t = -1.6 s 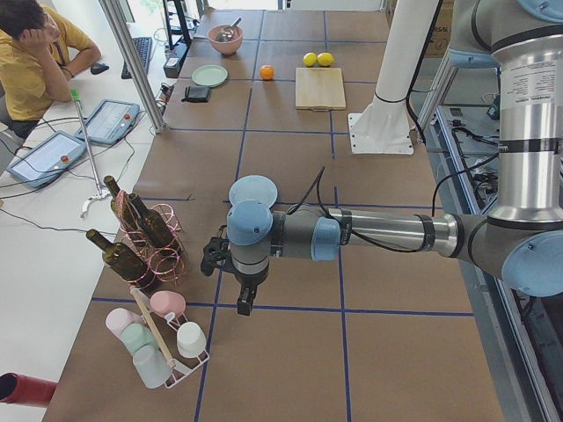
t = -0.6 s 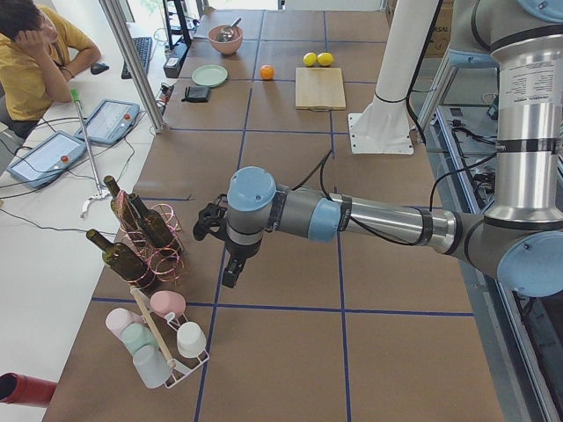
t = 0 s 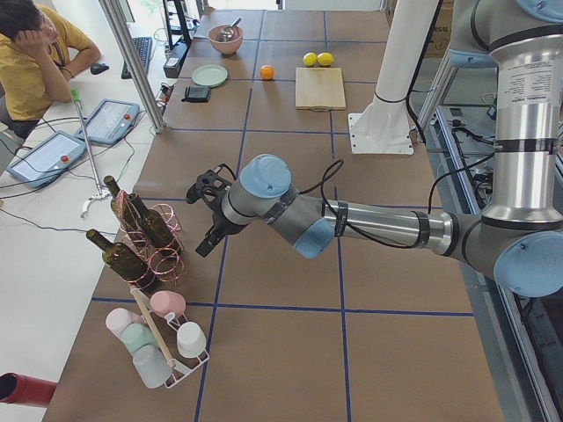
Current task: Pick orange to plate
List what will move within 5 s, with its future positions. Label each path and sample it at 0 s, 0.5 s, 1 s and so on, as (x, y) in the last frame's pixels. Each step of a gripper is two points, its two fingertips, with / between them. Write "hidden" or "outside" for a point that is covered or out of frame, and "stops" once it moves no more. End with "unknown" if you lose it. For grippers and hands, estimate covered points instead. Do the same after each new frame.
light blue plate: hidden hidden hidden (253, 193) (253, 193) (253, 193) (254, 177) (255, 161) (258, 149) (261, 137) (263, 127)
robot's left gripper: (202, 249)/(223, 225) (225, 228)/(240, 205) (243, 226)/(248, 203) (248, 227)/(251, 206) (247, 224)/(250, 205) (247, 221)/(249, 209) (249, 206)/(249, 206) (249, 173)/(249, 173) (248, 144)/(248, 144) (257, 141)/(257, 140) (260, 142)/(260, 142)

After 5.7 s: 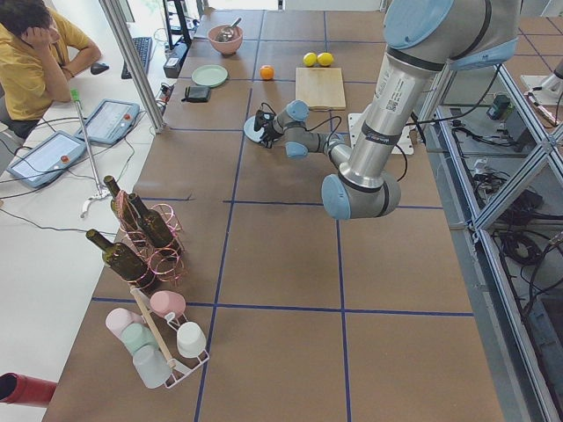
orange: (267, 72) (267, 72) (267, 72) (267, 72) (267, 72) (267, 72) (267, 72) (267, 72) (267, 72) (263, 78) (257, 87)
robot's left gripper: (261, 144)/(262, 141) (256, 148)/(260, 132) (233, 158)/(244, 143) (209, 226)/(225, 205) (238, 313)/(250, 280) (257, 326)/(266, 292) stops
robot's right gripper: (281, 10)/(278, 3) (281, 10)/(278, 3) (280, 9)/(278, 3) (279, 8)/(275, 4) (277, 15)/(272, 10) (275, 41)/(270, 34) (268, 70)/(265, 61) (268, 77)/(265, 68) (269, 81)/(266, 71) (269, 83)/(266, 75) (259, 93)/(258, 85)

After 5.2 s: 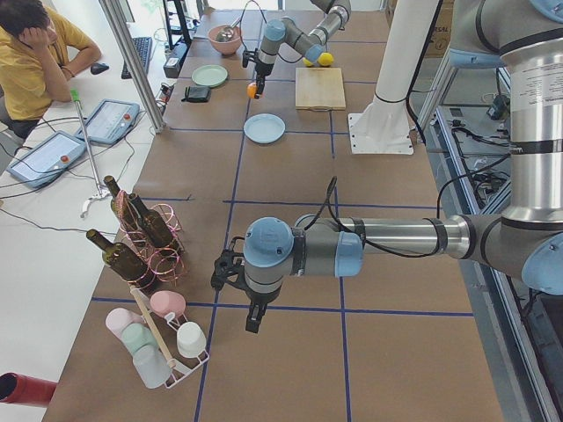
orange: (254, 91) (258, 104) (261, 117) (263, 126) stops
robot's right gripper: (257, 102)/(257, 92) (260, 129)/(261, 117) (263, 135)/(265, 123) (264, 136)/(266, 123) (255, 120)/(256, 106) (245, 67)/(242, 57) (259, 31)/(257, 23) (277, 13)/(277, 5) (284, 10)/(285, 2) (286, 11)/(286, 4) (289, 13)/(289, 6)

